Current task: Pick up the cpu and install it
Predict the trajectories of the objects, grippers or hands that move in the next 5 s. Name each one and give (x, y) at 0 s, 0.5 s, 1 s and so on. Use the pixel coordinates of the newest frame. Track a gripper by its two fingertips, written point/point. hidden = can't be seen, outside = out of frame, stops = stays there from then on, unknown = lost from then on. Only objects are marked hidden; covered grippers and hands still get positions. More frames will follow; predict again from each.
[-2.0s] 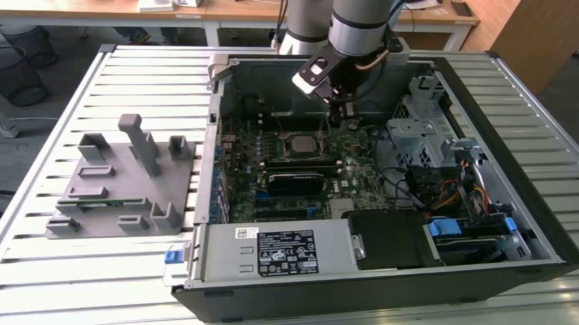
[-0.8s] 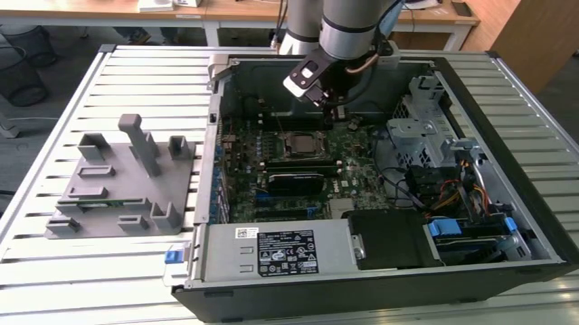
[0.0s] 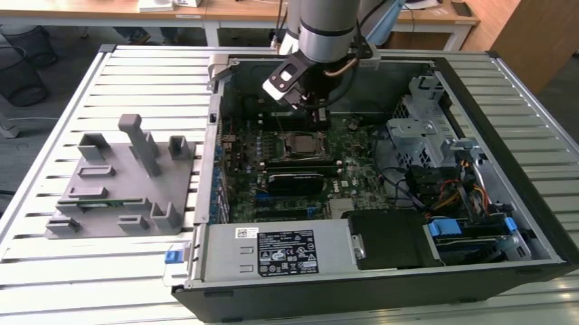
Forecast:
thin metal CPU socket lever: (312, 136) (309, 139) (306, 142) (304, 145) (303, 149) (303, 152) stops
gripper: (311, 134)/(311, 134) (303, 135)/(303, 135) (297, 137)/(297, 137) (295, 140)/(295, 140) (293, 142)/(293, 142) (292, 144)/(292, 143) (292, 146)/(292, 145) (293, 146)/(293, 146) (296, 146)/(296, 146) (297, 142)/(297, 142) (300, 141)/(300, 141)

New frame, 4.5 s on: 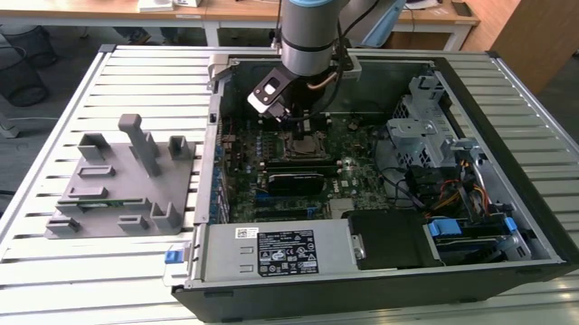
gripper: (297, 142)/(297, 142) (300, 141)/(300, 141) (303, 141)/(303, 141) (305, 141)/(305, 141) (305, 141)/(305, 141) (305, 140)/(305, 139) (306, 135)/(306, 135) (307, 128)/(307, 128) stops

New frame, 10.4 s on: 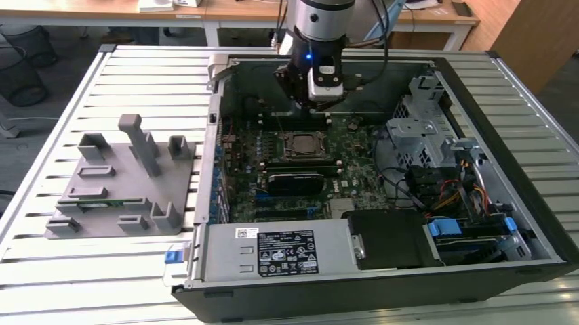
gripper: (305, 123)/(304, 122) (304, 123)/(304, 123) (304, 123)/(304, 123) (304, 124)/(303, 123) (302, 124)/(302, 124) (299, 124)/(299, 124) (300, 125)/(299, 125) (303, 125)/(303, 125) (303, 125)/(302, 125) (296, 125)/(296, 125) (284, 125)/(284, 125)

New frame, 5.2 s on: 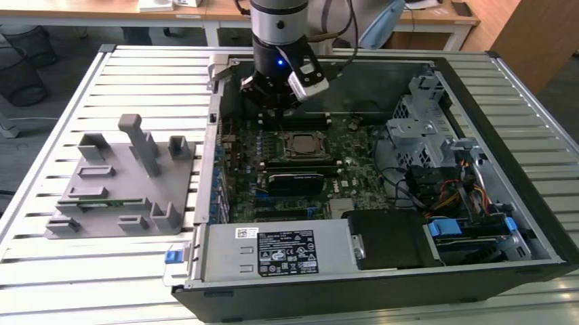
thin metal CPU socket lever: (280, 124) (280, 124) (280, 124) (280, 124) (280, 124) (280, 124) (282, 123) (286, 124) (292, 125) (299, 126) (299, 126)
gripper: (280, 125)/(279, 125) (276, 125)/(275, 125) (273, 123)/(272, 123) (271, 122)/(270, 122) (269, 120)/(268, 120) (268, 117)/(268, 117) (271, 117)/(271, 117) (280, 116)/(280, 116) (291, 117)/(291, 117) (299, 117)/(298, 117) (299, 115)/(299, 115)

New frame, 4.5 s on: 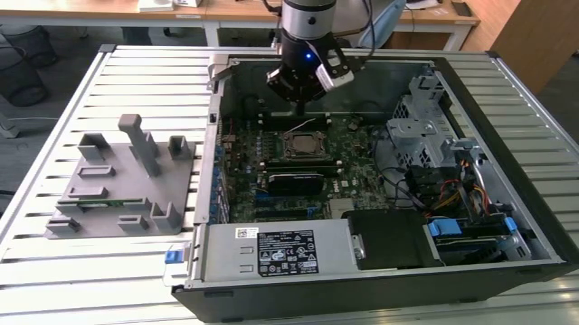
gripper: (299, 117)/(298, 117) (299, 115)/(299, 115) (300, 116)/(299, 116) (300, 117)/(300, 117) (301, 120)/(301, 120) (303, 121)/(303, 121) (303, 123)/(303, 123) (304, 123)/(304, 123) stops

